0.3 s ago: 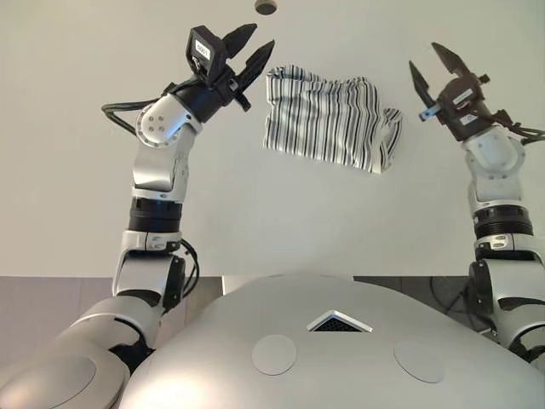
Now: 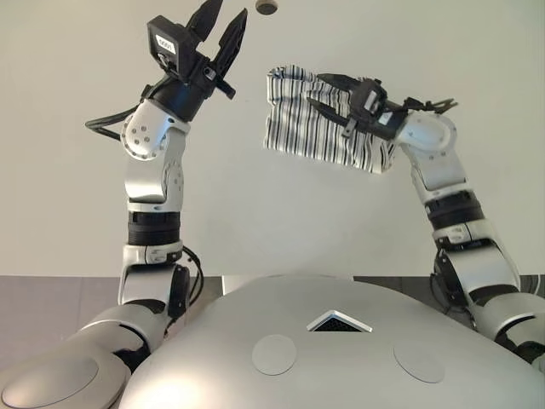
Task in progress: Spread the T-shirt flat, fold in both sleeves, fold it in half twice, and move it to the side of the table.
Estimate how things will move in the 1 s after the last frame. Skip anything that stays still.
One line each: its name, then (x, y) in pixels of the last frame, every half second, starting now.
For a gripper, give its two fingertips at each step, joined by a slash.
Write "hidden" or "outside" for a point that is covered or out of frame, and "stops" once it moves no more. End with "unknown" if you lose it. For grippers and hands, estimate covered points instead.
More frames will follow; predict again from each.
black-and-white striped T-shirt: (330, 120) (433, 116) (518, 128)
left gripper: (223, 0)/(246, 8) (163, 2)/(192, 11) (158, 1)/(188, 10)
right gripper: (307, 98)/(317, 75) (431, 101)/(434, 95) (525, 92)/(527, 85)

